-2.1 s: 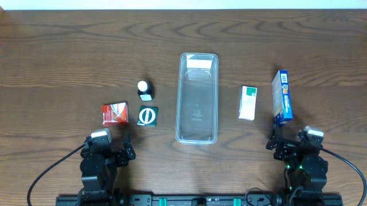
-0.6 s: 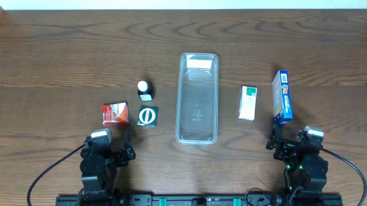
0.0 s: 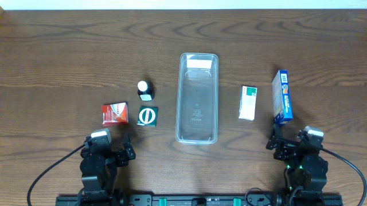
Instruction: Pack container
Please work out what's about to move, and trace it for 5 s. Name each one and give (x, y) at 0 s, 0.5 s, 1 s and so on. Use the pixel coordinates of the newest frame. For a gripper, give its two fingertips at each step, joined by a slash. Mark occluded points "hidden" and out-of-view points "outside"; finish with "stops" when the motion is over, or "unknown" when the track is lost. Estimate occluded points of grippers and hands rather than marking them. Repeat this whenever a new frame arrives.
blue and white carton: (282, 97) (282, 97) (282, 97) (282, 97) (282, 97) (280, 97) (251, 92) (223, 87) (195, 82) (194, 84) (191, 85)
robot's right gripper: (276, 125)/(304, 132) (276, 125)/(304, 132) (272, 116)/(300, 119) (283, 82)/(316, 89) (277, 88)/(306, 93) (278, 98)/(287, 99) (281, 88)/(283, 89) (226, 67)/(229, 67) (196, 84)/(198, 84) (192, 82)/(197, 83) (189, 78)/(201, 81)

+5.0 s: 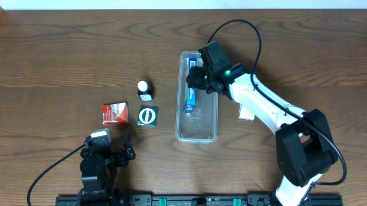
blue and white carton: (190, 85) (199, 84) (201, 84) (193, 83) (190, 85) (189, 86) (183, 86) (185, 86) (194, 89) (198, 92) (198, 92)
robot's right gripper: (188, 79)/(201, 81) (202, 77)/(204, 77) (202, 76)/(203, 76) (196, 76)/(197, 76) (191, 76)/(194, 77) (188, 77)/(196, 79) (192, 72)/(192, 72) (180, 81)/(180, 81) (194, 86)/(194, 86) (204, 88)/(204, 88) (240, 68)/(258, 71)

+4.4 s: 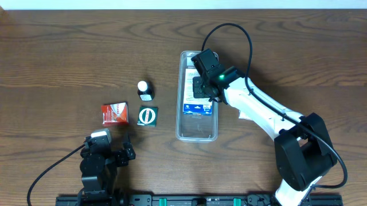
white box with green corner: (248, 103) (248, 103) (248, 103) (248, 103) (249, 104) (251, 104) (220, 69) (205, 76) (190, 82) stops
robot's right gripper: (203, 88)/(203, 88) (226, 71)/(236, 71) (244, 92)/(269, 99) (237, 101)/(256, 106) (243, 103)/(256, 106) (247, 103)/(257, 105) (214, 70)/(224, 70) (184, 80)/(200, 80) (193, 67)/(210, 68) (256, 60)/(284, 71) (263, 67)/(291, 78)

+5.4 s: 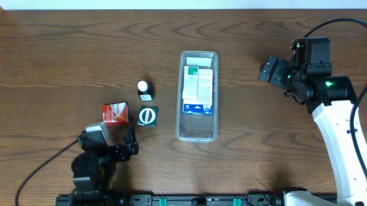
red box: (115, 114) (115, 114) (115, 114) (115, 114) (115, 114) (115, 115) (114, 108) (137, 99) (179, 103) (194, 117) (197, 124)
robot's left gripper: (104, 131)/(130, 125) (96, 106)/(126, 100) (99, 115)/(127, 108) (97, 115)/(124, 108) (101, 120)/(127, 114) (105, 119)/(126, 115) (104, 124)/(123, 120) (117, 101)/(139, 100) (182, 95)/(203, 102) (191, 114)/(210, 116) (184, 122)/(209, 123)

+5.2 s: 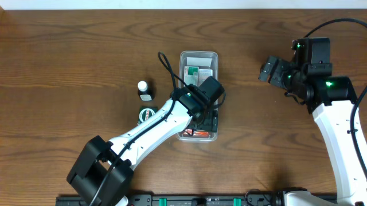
robot's left gripper: (186, 125)/(210, 126) (176, 104)/(203, 107) (141, 93)/(168, 90) (182, 100)/(190, 101) (195, 112)/(195, 112) (195, 114)/(196, 115) (198, 110)/(198, 110) (196, 107)/(196, 107) (194, 120)/(195, 121) (194, 112)/(201, 114) (132, 84)/(159, 84)

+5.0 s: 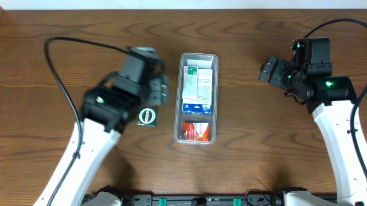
dark bottle with white cap: hidden (145, 91) (145, 91) hidden hidden hidden hidden hidden (202, 114) stops
robot's left gripper: (132, 84)/(159, 84) (130, 86)/(153, 85) (135, 90)/(150, 89) (137, 87)/(146, 87) (137, 90)/(144, 90) (166, 96)/(174, 98) (199, 105)/(206, 106) (195, 107)/(209, 109) (156, 100)/(183, 101) (122, 108)/(151, 107) (130, 110)/(156, 112)

